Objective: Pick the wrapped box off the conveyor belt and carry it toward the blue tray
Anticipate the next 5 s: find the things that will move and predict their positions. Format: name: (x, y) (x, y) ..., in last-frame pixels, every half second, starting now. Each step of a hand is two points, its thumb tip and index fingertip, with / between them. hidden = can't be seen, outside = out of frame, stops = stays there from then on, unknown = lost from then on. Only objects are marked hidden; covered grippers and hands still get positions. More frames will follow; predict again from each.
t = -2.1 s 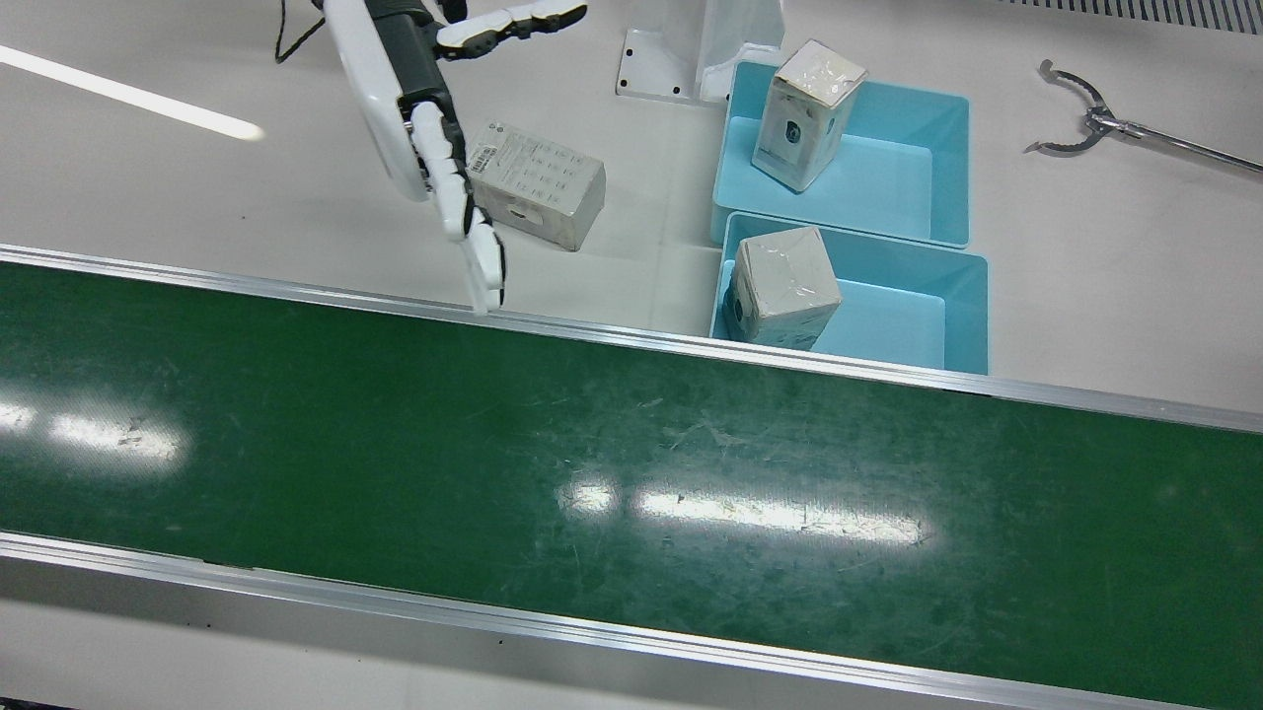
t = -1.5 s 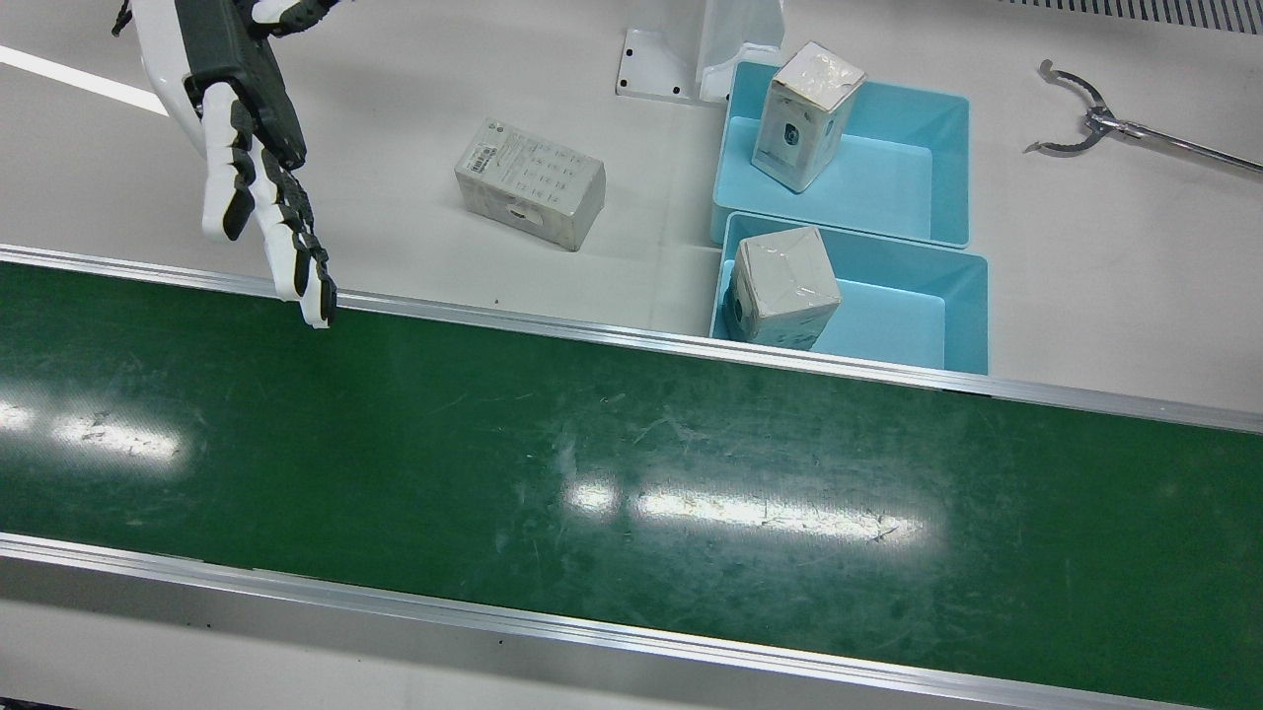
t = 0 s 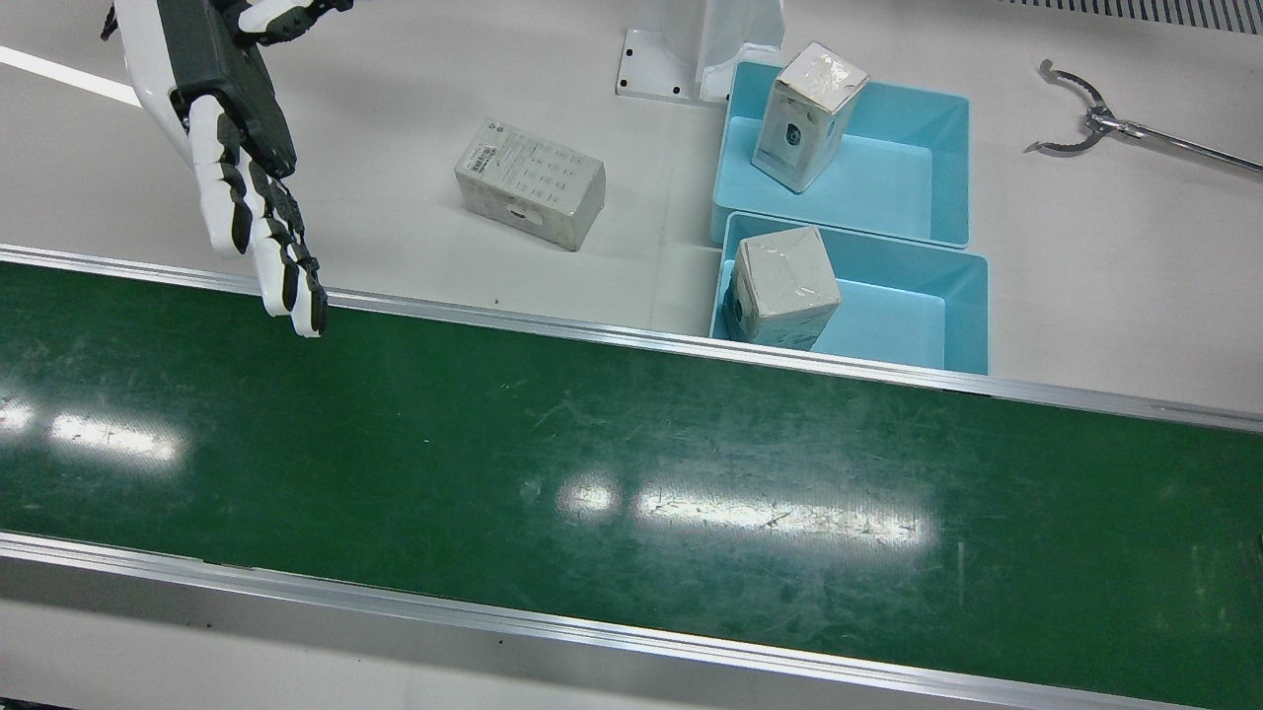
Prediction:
plastic-wrapped white box: hidden (1249, 576) (1236, 569) (1221, 561) (1206, 553) (1190, 544) (1174, 536) (1149, 530) (1123, 524) (1085, 519) (1043, 513)
five-fingered robot hand: (375, 0)/(314, 331) (423, 105)/(286, 426) (408, 159)/(256, 481) (389, 192)/(243, 508) (386, 211)/(252, 511) (386, 224)/(255, 512) (388, 232)/(253, 509) (394, 241)/(259, 508) (399, 250)/(266, 507) stops

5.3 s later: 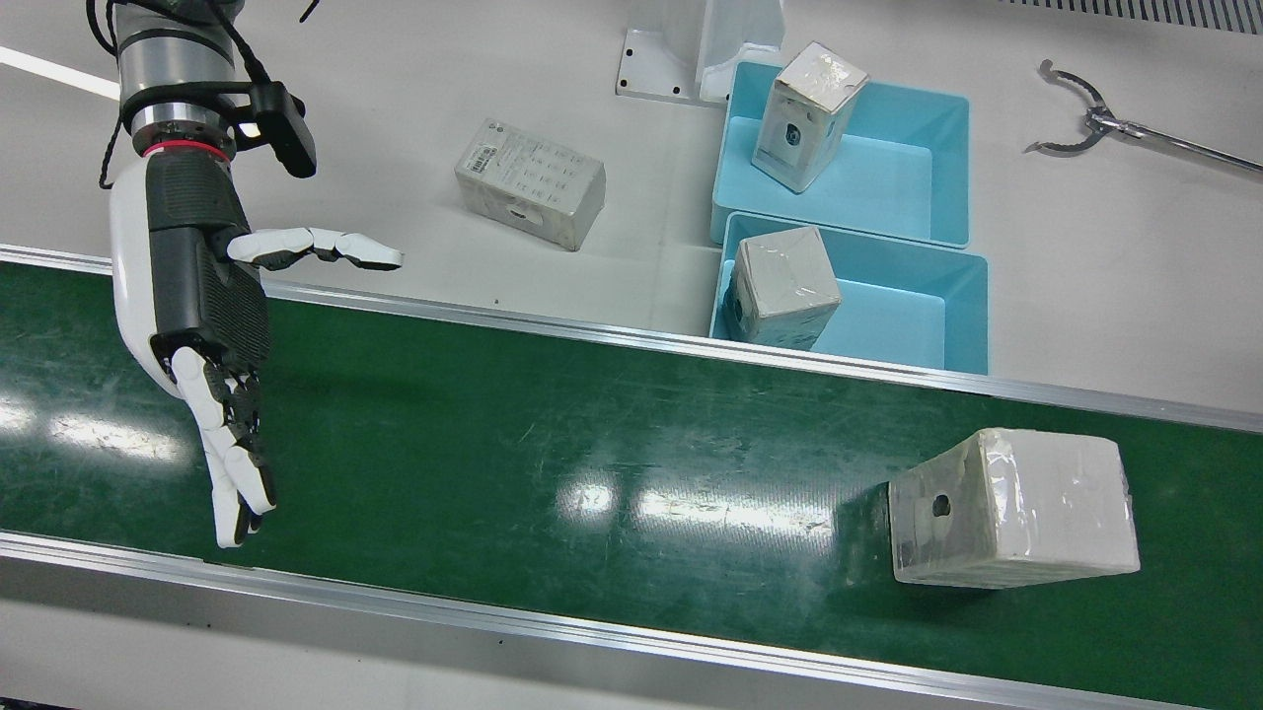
plastic-wrapped white box: (1014, 509) (971, 502) (928, 496) (885, 491) (843, 485) (803, 479) (763, 473) (721, 466) (677, 460) (631, 455) (585, 449)
five-fingered robot hand: (403, 258)/(268, 511) (406, 265)/(273, 516) (416, 280)/(291, 524) (427, 296)/(311, 534) (438, 312)/(329, 543) (430, 316)/(309, 562) (422, 321)/(290, 582) (414, 320)/(275, 590) (405, 314)/(264, 586) (433, 317)/(321, 565) (451, 326)/(350, 568)

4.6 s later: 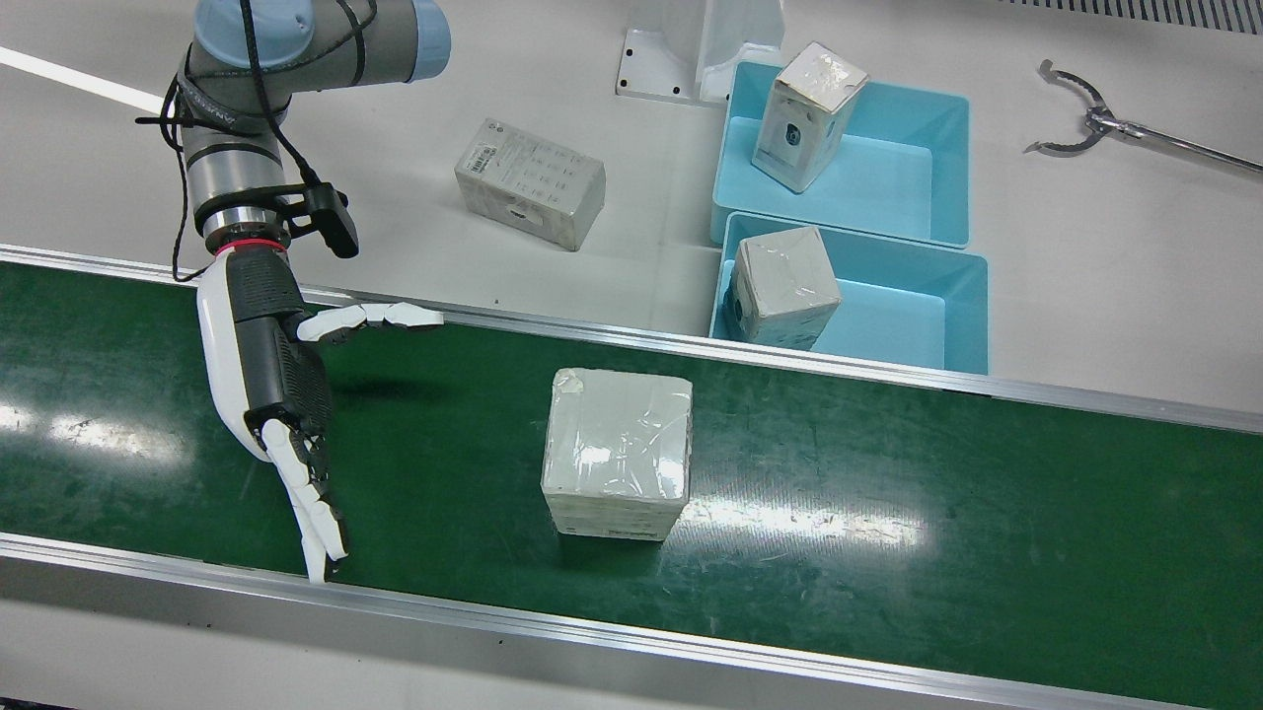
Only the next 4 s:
plastic-wrapped white box: (618, 454) (572, 448) (526, 442) (484, 437) (446, 431) (423, 416) (468, 345) (574, 222) (716, 111)
five-fingered robot hand: (442, 318)/(339, 558) (455, 330)/(354, 571) (467, 342)/(369, 585) (475, 345)/(382, 589) (477, 339)/(398, 585) (463, 316)/(426, 533) (490, 240)/(481, 416) (579, 121)/(556, 289) (688, 31)/(689, 164)

